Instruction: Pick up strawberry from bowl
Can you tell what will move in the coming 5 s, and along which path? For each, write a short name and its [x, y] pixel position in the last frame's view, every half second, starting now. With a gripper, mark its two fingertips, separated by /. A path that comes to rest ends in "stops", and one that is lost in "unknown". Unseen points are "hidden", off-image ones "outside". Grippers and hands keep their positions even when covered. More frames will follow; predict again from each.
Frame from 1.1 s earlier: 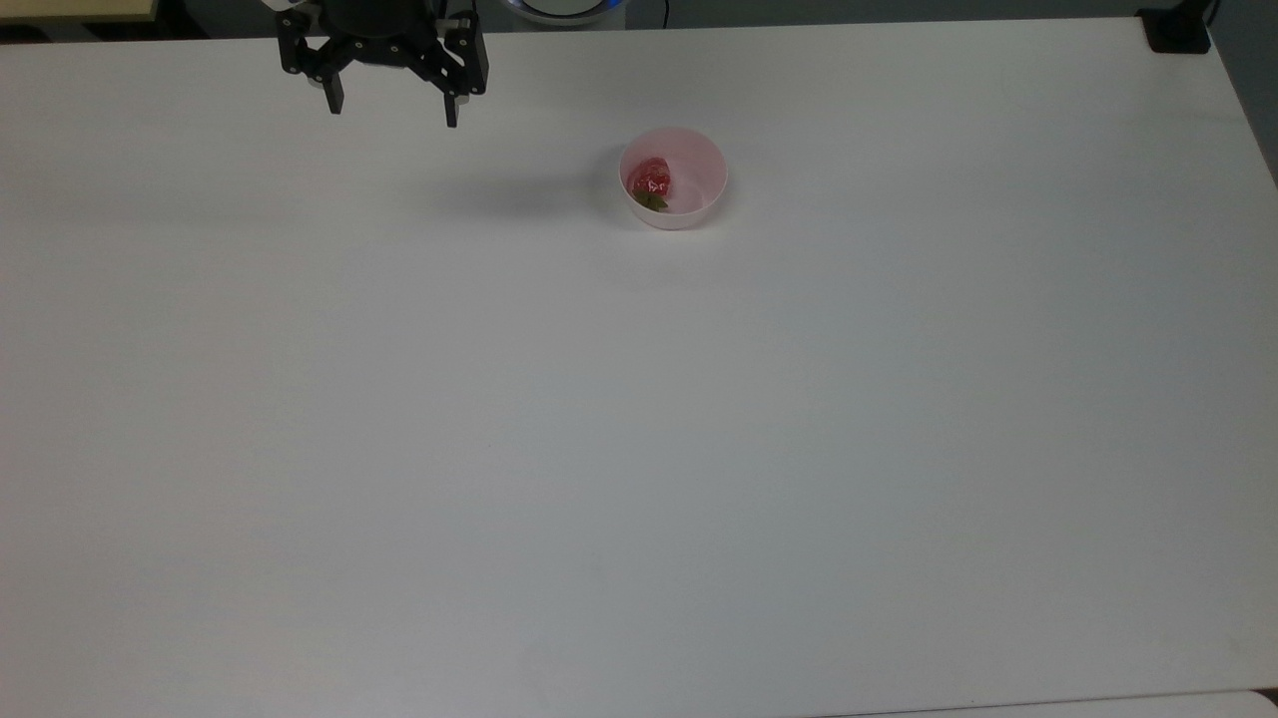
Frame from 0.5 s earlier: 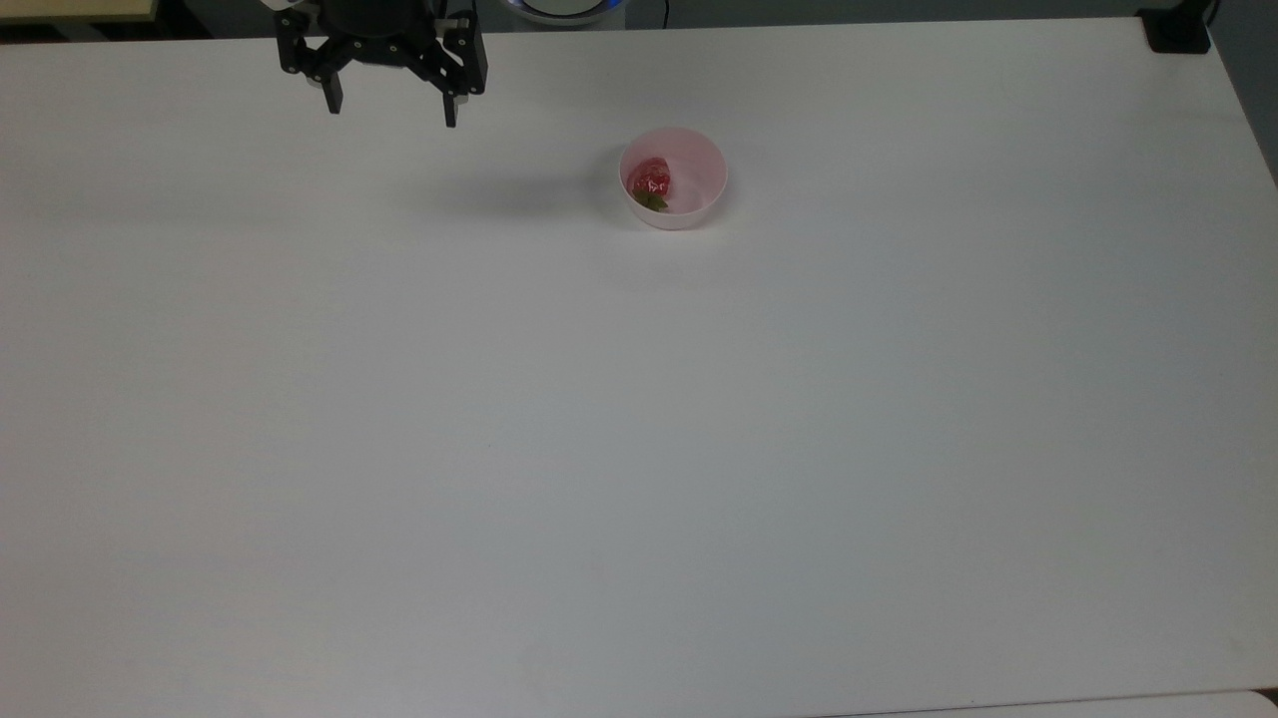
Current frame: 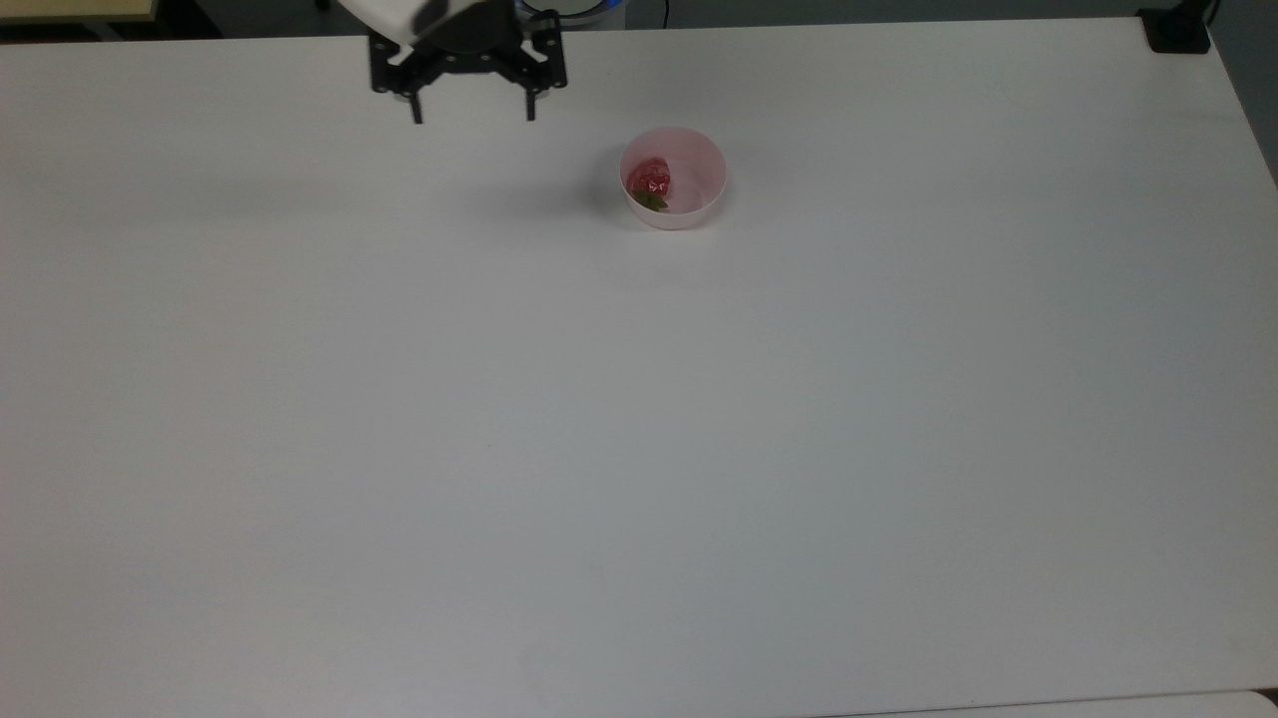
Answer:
gripper: [424, 114]/[524, 111] [564, 126]/[643, 102] [620, 173]/[684, 146] [639, 210]/[703, 185] [619, 177]/[688, 151] [632, 168]/[698, 138] [643, 191]/[702, 163] [648, 193]/[704, 167] [667, 189]/[689, 178] [667, 189]/[689, 179] [631, 156]/[691, 123]

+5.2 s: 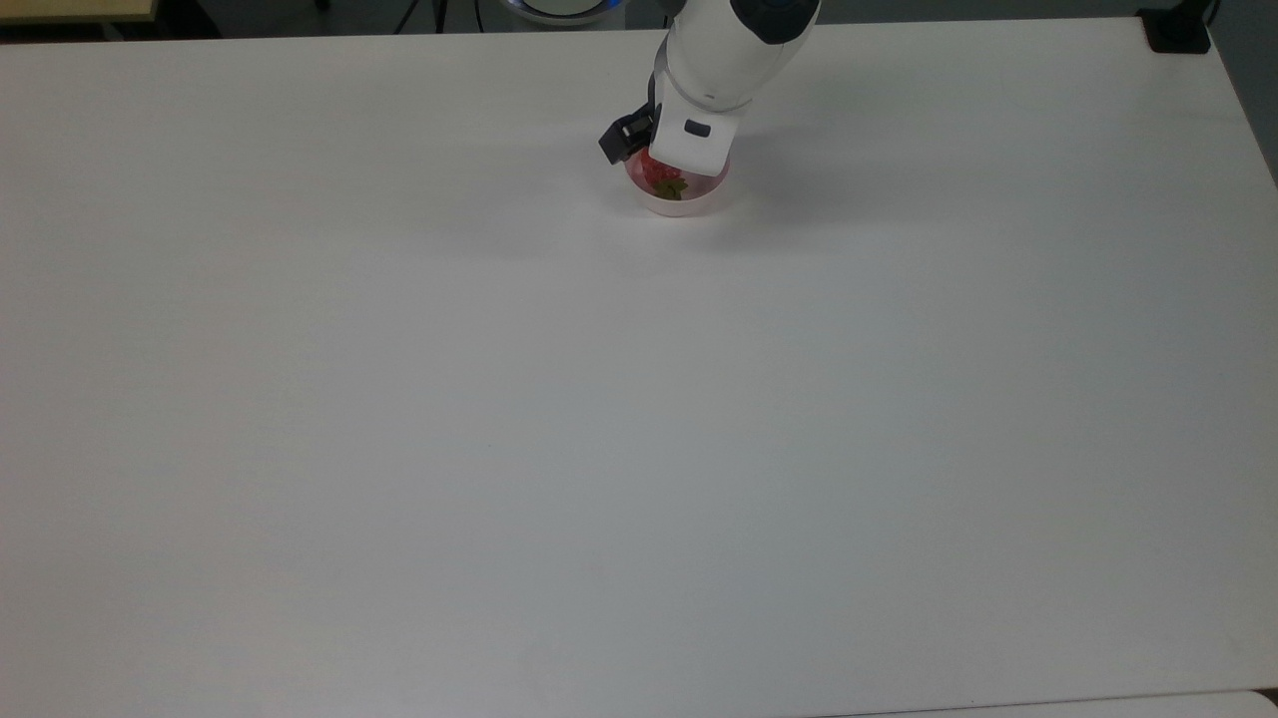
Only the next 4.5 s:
red strawberry: [659, 172] [659, 172] [659, 172] [665, 170] [669, 168] [651, 151] [605, 130] [504, 202] [472, 279] [473, 287]
gripper: [626, 150]/[692, 113] [633, 158]/[690, 124] [641, 171]/[693, 139] [643, 169]/[683, 141] [650, 164]/[674, 146] [635, 144]/[661, 127] [573, 111]/[605, 94] [475, 193]/[509, 181] [453, 272]/[491, 260] [392, 261]/[479, 243]

